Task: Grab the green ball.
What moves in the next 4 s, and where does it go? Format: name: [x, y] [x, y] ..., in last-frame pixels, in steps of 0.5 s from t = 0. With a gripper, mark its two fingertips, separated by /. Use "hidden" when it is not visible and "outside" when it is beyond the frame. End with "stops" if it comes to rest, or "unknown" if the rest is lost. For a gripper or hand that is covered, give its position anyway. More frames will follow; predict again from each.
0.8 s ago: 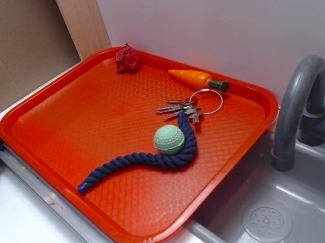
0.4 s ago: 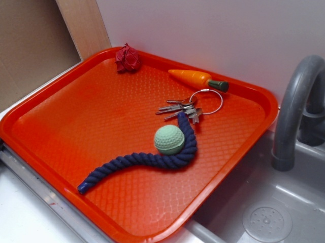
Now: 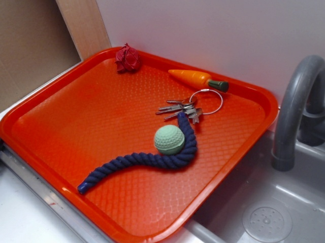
green dimpled ball: [169, 140] [169, 140] [169, 140] [169, 140] [171, 141] [171, 141] [167, 141] [115, 105] [35, 42]
black robot gripper: outside [28, 15]/[45, 36] [77, 57]/[98, 77] [127, 98]/[151, 119] [151, 116]/[175, 138] [161, 129]/[183, 153] [161, 138]/[179, 163] [111, 101]/[127, 123] [33, 37]/[47, 56]

